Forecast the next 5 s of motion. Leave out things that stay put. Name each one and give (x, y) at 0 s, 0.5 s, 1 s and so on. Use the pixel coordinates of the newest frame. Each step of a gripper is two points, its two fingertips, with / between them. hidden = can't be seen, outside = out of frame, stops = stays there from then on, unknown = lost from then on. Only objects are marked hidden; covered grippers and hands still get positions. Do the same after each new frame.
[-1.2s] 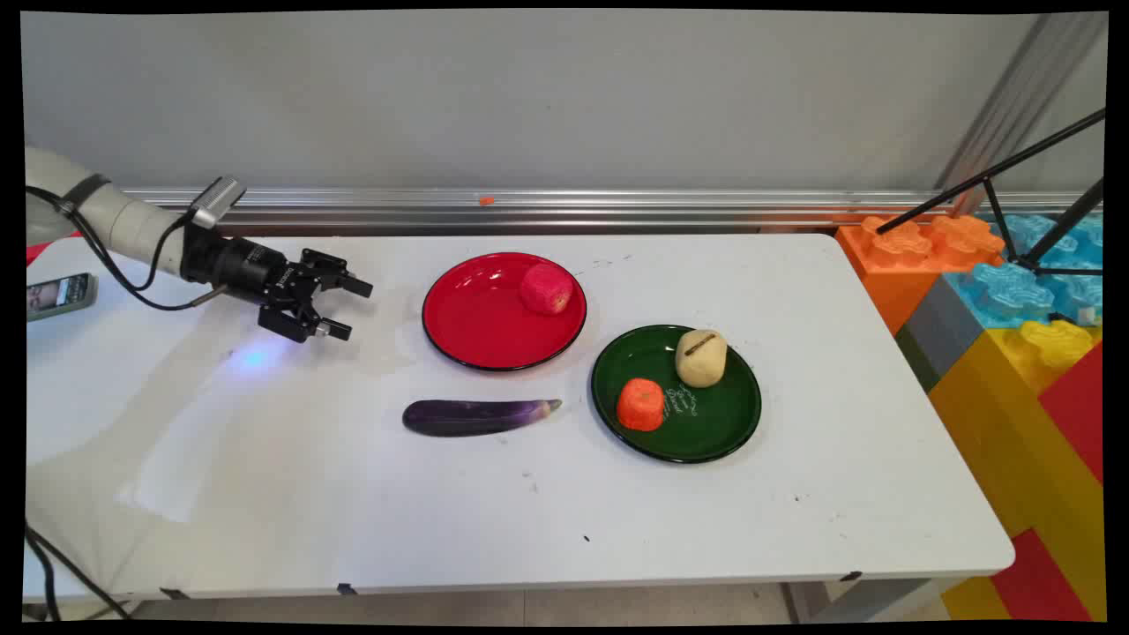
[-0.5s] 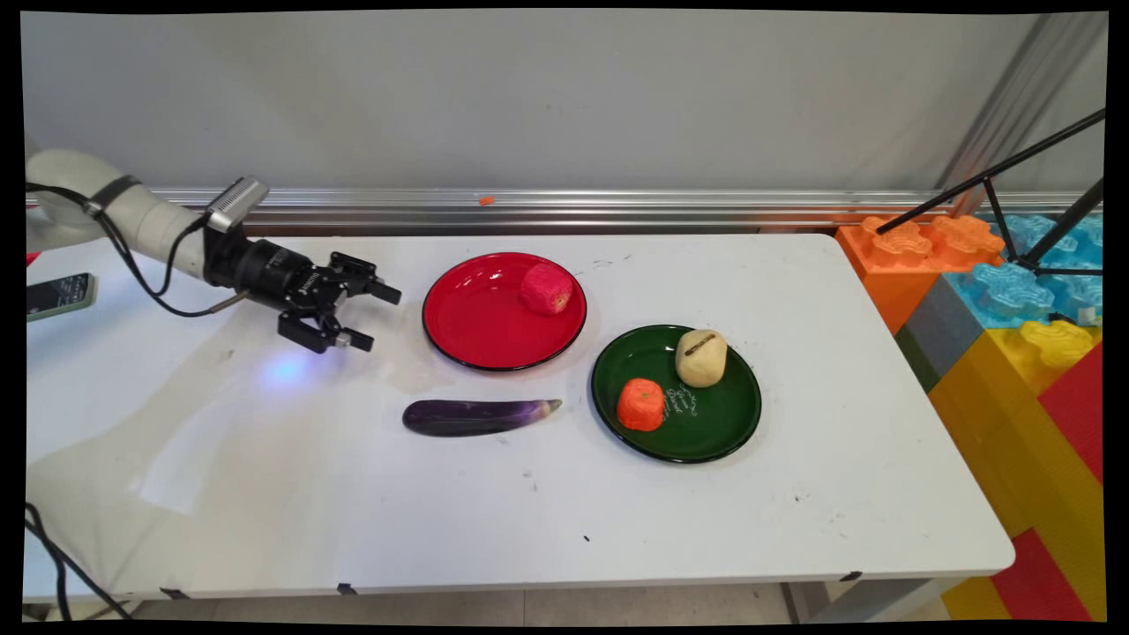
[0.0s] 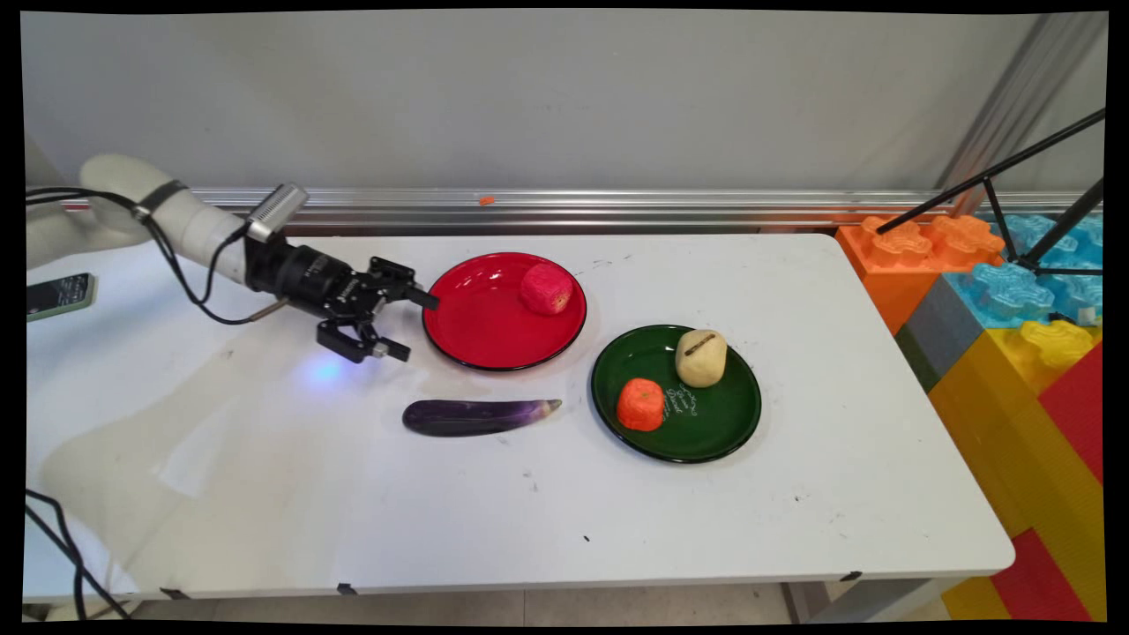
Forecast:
robot gripper: (437, 305)/(407, 355) (480, 316)/(448, 370) (522, 320)/(492, 375) (563, 324)/(536, 378) (599, 334)/(576, 386) (620, 344)/(600, 394) (636, 353)/(620, 402) (645, 359)/(631, 408) (650, 363)/(636, 412) (655, 368)/(641, 416) (652, 374)/(645, 417)

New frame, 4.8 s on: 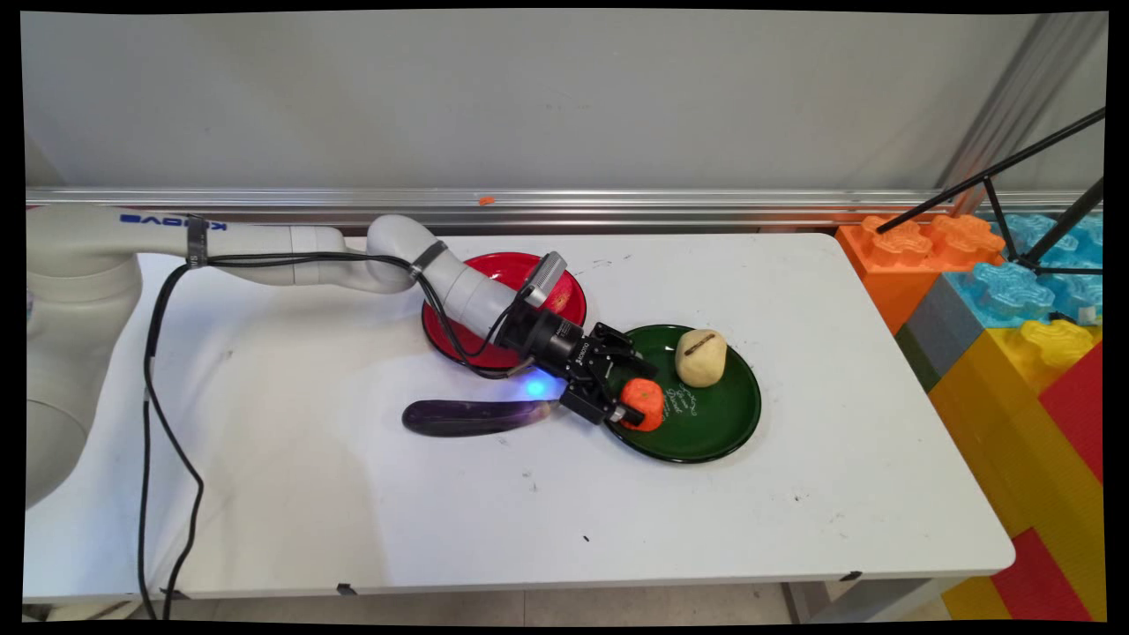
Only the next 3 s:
orange carrot chunk: (640, 404) (643, 401) (649, 383) (627, 388) (587, 413) (536, 453) (515, 467)
robot gripper: (654, 372)/(642, 420) (650, 376)/(650, 411) (670, 353)/(656, 392) (642, 358)/(631, 398) (602, 386)/(587, 425) (557, 430)/(531, 465) (536, 446)/(508, 480)

